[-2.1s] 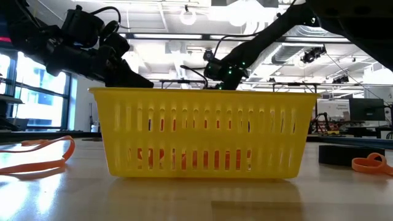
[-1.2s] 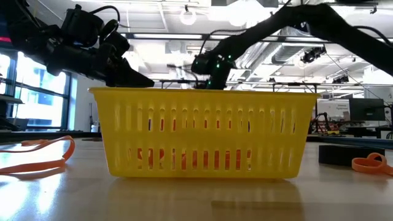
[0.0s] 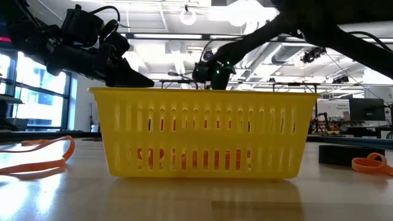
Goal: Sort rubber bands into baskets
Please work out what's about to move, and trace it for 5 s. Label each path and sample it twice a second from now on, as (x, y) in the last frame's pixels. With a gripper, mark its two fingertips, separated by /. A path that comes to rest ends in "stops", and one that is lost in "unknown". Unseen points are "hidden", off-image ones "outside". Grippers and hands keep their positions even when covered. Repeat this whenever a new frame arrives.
long orange rubber band: (34, 156) (34, 156) (34, 156) (34, 156) (34, 156) (34, 156) (34, 156) (35, 156) (37, 157) (36, 158) (67, 148)
robot's left gripper: (154, 84)/(154, 84) (154, 85)/(154, 85) (152, 89)/(152, 89) (148, 84)/(148, 84) (138, 91)/(138, 91) (114, 93)/(114, 93) (88, 89)/(84, 86) (85, 117)/(74, 111) (68, 147)/(58, 144) (70, 147)/(58, 141) (76, 141)/(76, 140)
robot's right gripper: (202, 126)/(207, 127) (187, 102)/(189, 102) (168, 90)/(168, 90) (158, 99)/(158, 99) (182, 93)/(182, 93) (197, 98)/(197, 98) (194, 94)/(194, 94) stops

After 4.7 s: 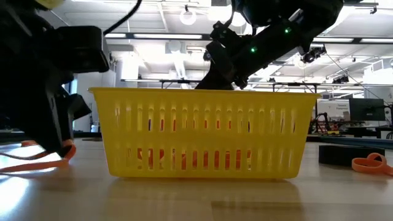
long orange rubber band: (36, 158) (87, 141) (124, 133) (161, 125) (198, 117) (207, 134) (217, 158) stops
robot's left gripper: (67, 155)/(57, 151) (103, 117)/(103, 117) (165, 35)/(165, 35) (193, 70)/(193, 70) (206, 100)/(206, 100) (201, 109)/(196, 105) (181, 95)/(175, 92) (181, 72)/(181, 72) (154, 42)/(154, 42) (133, 75)/(133, 75) (131, 69)/(131, 69)
robot's right gripper: (194, 92)/(194, 92) (196, 94)/(196, 94) (207, 99)/(207, 99) (232, 93)/(232, 93) (242, 108)/(242, 108) (241, 109)/(241, 109) (240, 109)/(240, 109) (242, 108)/(242, 108) (249, 84)/(249, 84) (304, 69)/(304, 69) outside

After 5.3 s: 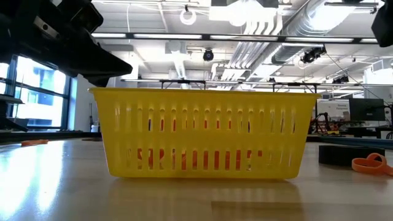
thin black rubber band: hidden hidden hidden hidden hidden hidden hidden (345, 50) (270, 55) (210, 71) hidden
robot's right gripper: outside outside outside outside outside outside outside (367, 26)/(367, 26) (268, 31)/(268, 31) (206, 40)/(206, 40) (201, 95)/(201, 95)

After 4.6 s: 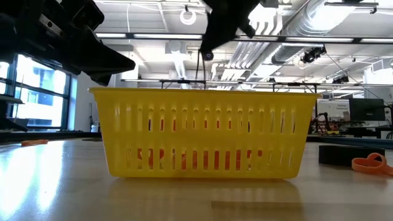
robot's left gripper: (134, 66)/(134, 66) (134, 66)/(134, 66) (134, 67)/(134, 67) (134, 67)/(134, 67) (140, 77)/(140, 77) (142, 90)/(142, 90) (126, 114)/(126, 114) (120, 129)/(125, 130) (120, 136)/(125, 138) (138, 124)/(138, 124) (167, 89)/(167, 89)
robot's right gripper: (203, 53)/(203, 53) (202, 101)/(202, 101) (196, 113)/(197, 113) (194, 102)/(200, 101) (189, 93)/(189, 93) (220, 73)/(220, 73) (229, 76)/(229, 76) (230, 77)/(230, 77) (231, 78)/(231, 78) stops

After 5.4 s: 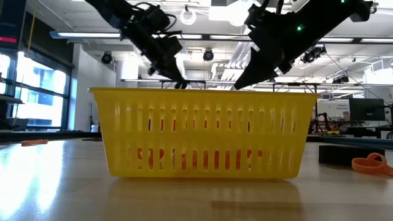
robot's left gripper: (182, 81)/(182, 81) (196, 105)/(196, 105) (193, 118)/(193, 118) (188, 119)/(190, 119) (184, 107)/(184, 107) (165, 75)/(165, 75) (164, 61)/(164, 61) (152, 59)/(152, 59) (152, 61)/(152, 61) (150, 66)/(150, 66) (150, 67)/(150, 67)
robot's right gripper: (235, 87)/(235, 87) (234, 89)/(234, 89) (235, 89)/(235, 89) (234, 89)/(234, 89) (235, 89)/(235, 89) (233, 89)/(233, 89) (233, 95)/(233, 95) (258, 119)/(259, 119) (259, 128)/(265, 127) (256, 147)/(260, 145) (250, 122)/(250, 122)

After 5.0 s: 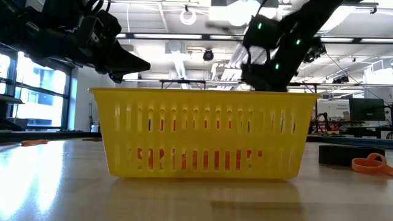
curled orange rubber band: hidden (244, 48) (226, 37) (222, 87) (223, 115) (224, 146) (224, 157) stops
robot's left gripper: (150, 67)/(150, 67) (150, 67)/(150, 67) (150, 67)/(150, 67) (150, 67)/(150, 67) (150, 67)/(150, 67) (150, 67)/(150, 67) (150, 67)/(150, 67) (150, 66)/(150, 66) (150, 66)/(150, 66) (151, 65)/(151, 65) (146, 80)/(146, 80)
robot's right gripper: (250, 122)/(250, 122) (221, 51)/(221, 51) (198, 42)/(198, 42) (192, 95)/(192, 95) (195, 111)/(195, 111) (197, 121)/(200, 125) (206, 99)/(207, 108) (225, 89)/(224, 89) (226, 112)/(226, 112) (237, 95)/(237, 95) (251, 111)/(251, 111)

